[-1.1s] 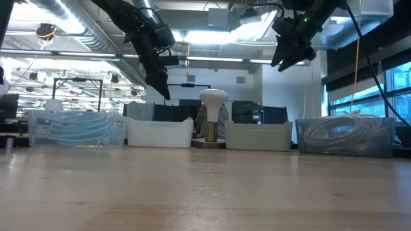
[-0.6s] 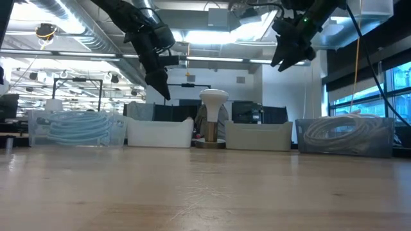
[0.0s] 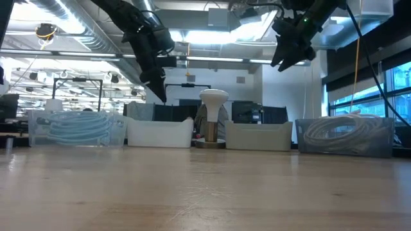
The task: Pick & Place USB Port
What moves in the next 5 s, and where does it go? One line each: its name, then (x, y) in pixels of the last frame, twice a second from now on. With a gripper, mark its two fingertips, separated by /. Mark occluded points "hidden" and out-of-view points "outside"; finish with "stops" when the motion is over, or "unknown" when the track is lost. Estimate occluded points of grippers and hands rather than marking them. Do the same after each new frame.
robot's left gripper: (165, 100)/(165, 101) (164, 100)/(163, 101) (168, 94)/(167, 93) (148, 59)/(146, 54) (111, 26)/(106, 16) (110, 55)/(106, 46) (113, 54)/(108, 43) (111, 61)/(107, 52) stops
robot's right gripper: (272, 67)/(278, 71) (272, 67)/(278, 71) (267, 63)/(273, 67) (268, 57)/(271, 62) (301, 20)/(297, 34) (309, 31)/(304, 47) (320, 35)/(313, 50) (326, 59)/(322, 71) (319, 67)/(316, 76) stops

